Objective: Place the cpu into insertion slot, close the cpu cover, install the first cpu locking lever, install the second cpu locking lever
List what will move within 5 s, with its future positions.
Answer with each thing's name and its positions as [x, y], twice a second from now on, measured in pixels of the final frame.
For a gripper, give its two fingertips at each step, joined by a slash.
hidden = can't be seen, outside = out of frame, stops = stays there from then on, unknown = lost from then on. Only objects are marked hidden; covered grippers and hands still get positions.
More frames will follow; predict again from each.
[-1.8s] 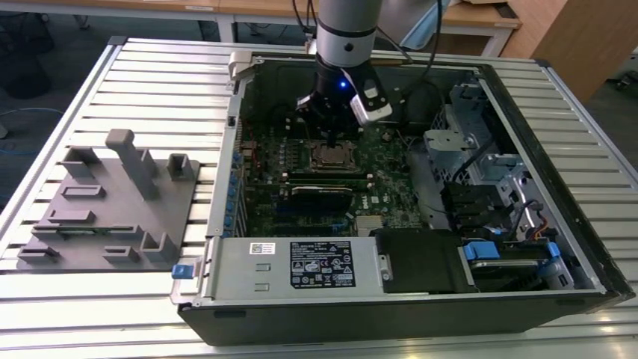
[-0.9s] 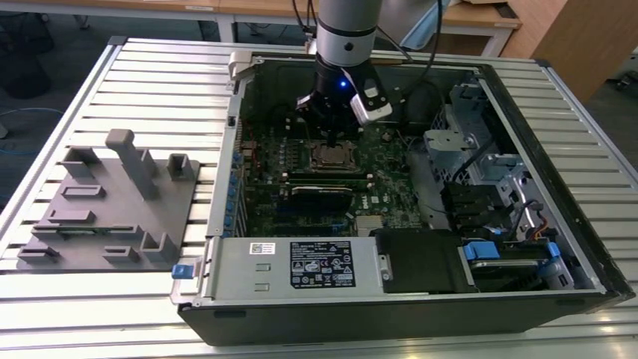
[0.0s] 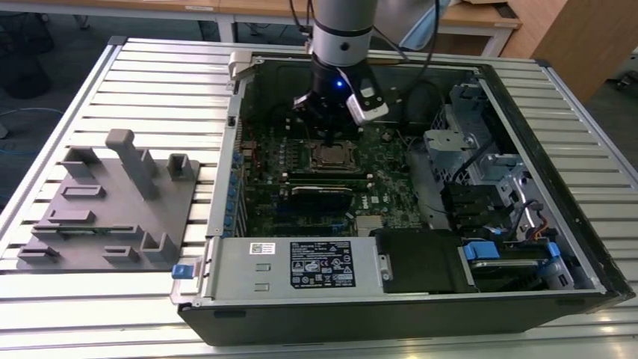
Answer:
gripper: [330, 145]/[329, 145] [327, 145]/[327, 145] [327, 145]/[327, 145] [327, 143]/[327, 143] [327, 141]/[327, 141] [327, 140]/[327, 140] [327, 140]/[327, 140] [321, 140]/[321, 140] [316, 141]/[316, 141] stops

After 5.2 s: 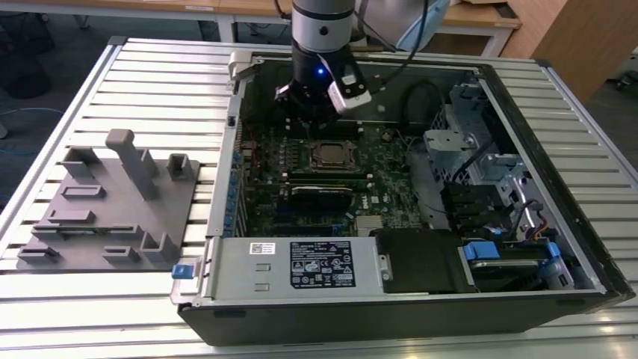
gripper: [315, 138]/[315, 138] [315, 137]/[315, 137] [311, 138]/[311, 138] [307, 138]/[306, 138] [304, 138]/[303, 138] [303, 136]/[302, 136] [301, 133]/[301, 133] [300, 130]/[300, 130] [299, 126]/[299, 126] stops

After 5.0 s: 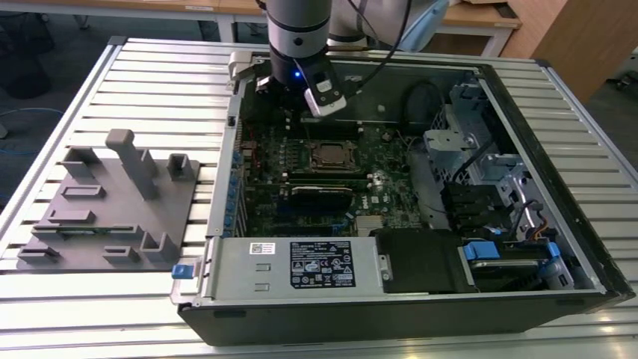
metal cpu locking lever: [305, 129] [307, 127] [315, 129] [326, 132] stops
gripper: [298, 122]/[298, 122] [301, 122]/[301, 122] [308, 122]/[308, 122] [320, 122]/[320, 122] [321, 122]/[321, 122] stops

